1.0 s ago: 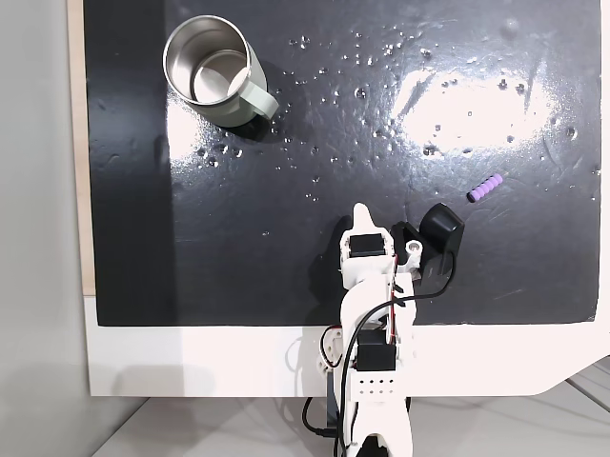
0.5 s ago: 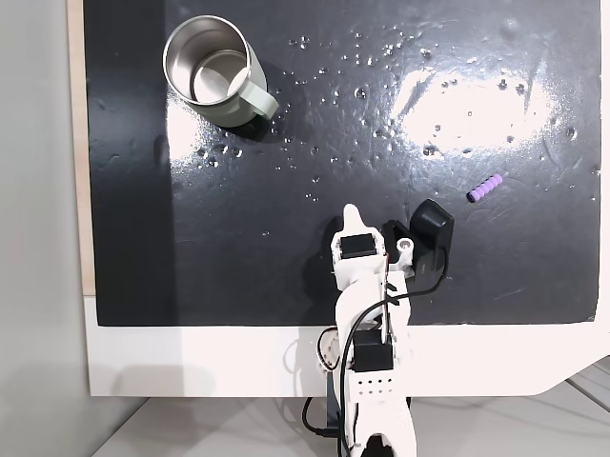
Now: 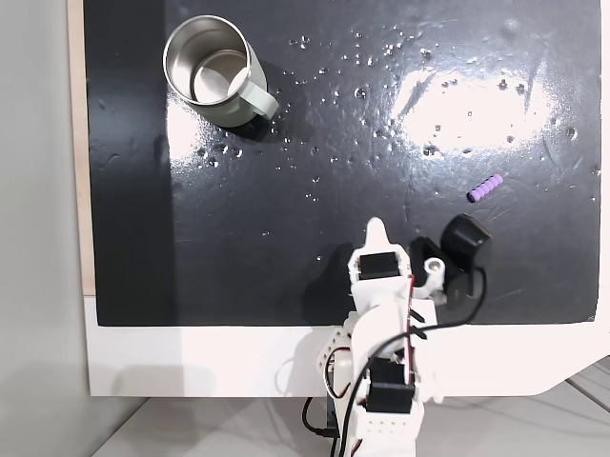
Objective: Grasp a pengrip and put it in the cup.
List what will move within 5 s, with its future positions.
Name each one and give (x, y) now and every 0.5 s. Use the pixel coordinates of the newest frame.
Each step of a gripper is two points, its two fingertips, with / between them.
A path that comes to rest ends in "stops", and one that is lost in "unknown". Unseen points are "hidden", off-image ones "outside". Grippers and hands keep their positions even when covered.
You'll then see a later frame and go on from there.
gripper: (383, 223)/(383, 223) (432, 240)/(432, 238) (500, 228)/(499, 219) (524, 218)/(515, 182) (518, 211)/(509, 175) (526, 199)/(518, 162) (517, 199)/(512, 164) (502, 199)/(497, 166) (493, 198)/(488, 170) (492, 195)/(492, 193) (507, 175)/(507, 173)

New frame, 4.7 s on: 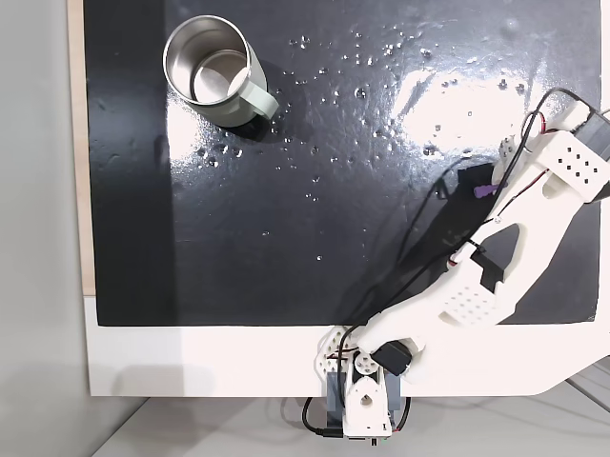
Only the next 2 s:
gripper: (497, 188)/(497, 187) (497, 159)/(497, 157) (380, 125)/(379, 122) (287, 84)/(286, 81) (236, 33)/(235, 31)

